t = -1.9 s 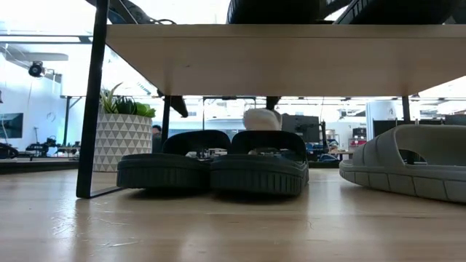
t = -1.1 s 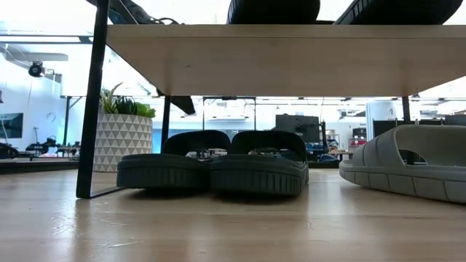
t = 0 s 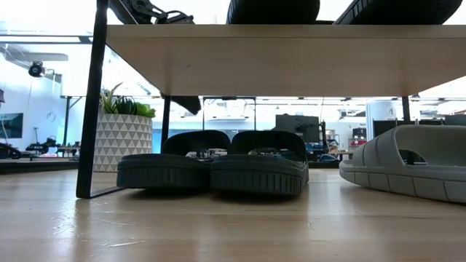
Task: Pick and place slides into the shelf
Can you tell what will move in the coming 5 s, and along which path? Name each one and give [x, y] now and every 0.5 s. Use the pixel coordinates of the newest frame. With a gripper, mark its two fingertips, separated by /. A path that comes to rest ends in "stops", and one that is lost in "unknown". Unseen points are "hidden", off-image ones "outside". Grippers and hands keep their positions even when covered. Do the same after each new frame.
grey slide sandal: hidden [419, 84] [408, 143] [407, 164] [404, 178] stops
black slide sandal: [399, 9] [399, 9] [399, 9] [395, 10] [389, 12] stops
left gripper: [195, 114]/[201, 109] [194, 113]/[199, 108] [186, 105]/[192, 102] [174, 66]/[181, 65] [167, 36]/[175, 34] [157, 19]/[163, 17] outside outside outside outside outside

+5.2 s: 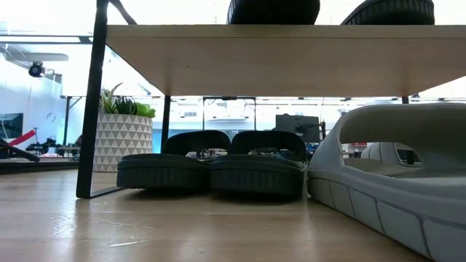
grey slide sandal: [404, 178] [404, 178] [404, 178] [404, 178] [398, 179] [394, 171] [390, 169] stops
grey slide sandal: [414, 163] [414, 163] [414, 163] [414, 163] hidden [423, 163] [433, 163] stops
dark green slide sandal: [173, 161] [173, 161] [173, 161] [173, 161] [175, 161] [182, 161] [186, 161] [186, 161] [181, 160] stops
wooden shelf with black metal frame: [277, 87] [277, 87] [277, 87] [277, 87] [277, 87] [277, 87] [277, 87] [277, 87] [287, 93] [294, 98] [294, 98]
black slide sandal: [273, 9] [273, 9] [273, 9] [273, 9] hidden hidden [273, 9] [273, 9] hidden hidden [269, 22]
black slide sandal: [389, 12] hidden hidden hidden hidden hidden [389, 12] [389, 12] [384, 18] [380, 23] [380, 23]
right gripper: outside outside outside [295, 106]/[306, 104] [277, 117]/[290, 114] [282, 87]/[295, 83] [273, 25]/[285, 25] [282, 113]/[293, 103] [287, 110]/[295, 101] outside outside

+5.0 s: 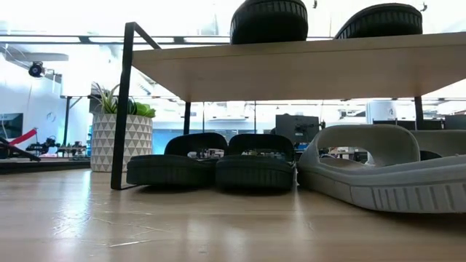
grey slide sandal: [387, 169] [387, 169] [387, 169] [379, 167] [367, 164] stops
dark green slide sandal: [256, 162] [256, 162] [256, 162] [261, 162] [267, 162] stops
right gripper: outside outside outside outside [380, 210]/[393, 210] outside outside outside outside outside [421, 159]/[441, 170]

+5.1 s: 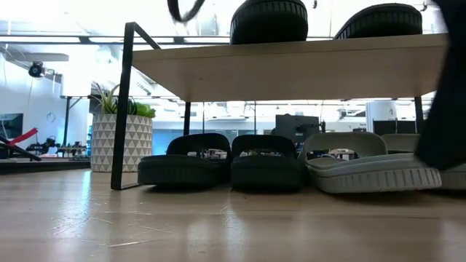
grey slide sandal: [370, 163] [360, 164] [358, 163] [356, 162] stops
left gripper: outside outside outside outside outside outside outside [198, 123]/[206, 125] [209, 146]/[216, 147] [213, 150]/[221, 152] [208, 149]/[216, 151]
right gripper: [421, 159]/[441, 170] [386, 192]/[399, 196] outside outside outside outside outside outside outside outside outside

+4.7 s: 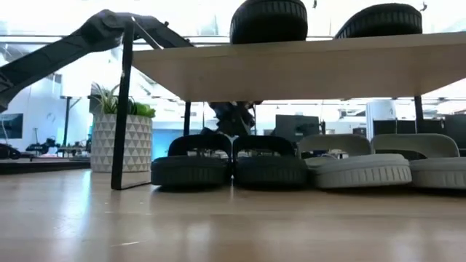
left gripper: [208, 149]/[215, 151] [208, 149]/[217, 151] [218, 151]/[226, 152] [227, 152]/[236, 153] [237, 154]/[245, 154] [235, 155]/[256, 154] [240, 158]/[281, 151] [220, 160]/[264, 152] [213, 161]/[259, 154] [216, 160]/[257, 154] [203, 160]/[232, 157]

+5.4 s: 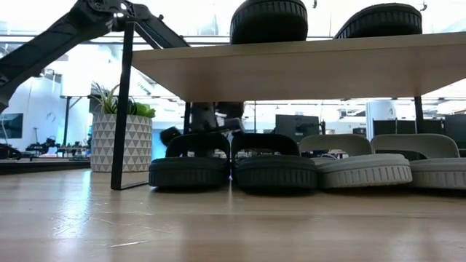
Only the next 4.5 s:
left gripper: [192, 160]/[213, 159] [195, 128]/[212, 127] [198, 96]/[212, 95] [200, 64]/[211, 63] outside outside outside outside [105, 24]/[113, 22] [79, 41]/[87, 42]
right gripper: outside outside outside outside outside outside outside outside [407, 16]/[416, 16] [417, 33]/[425, 33]

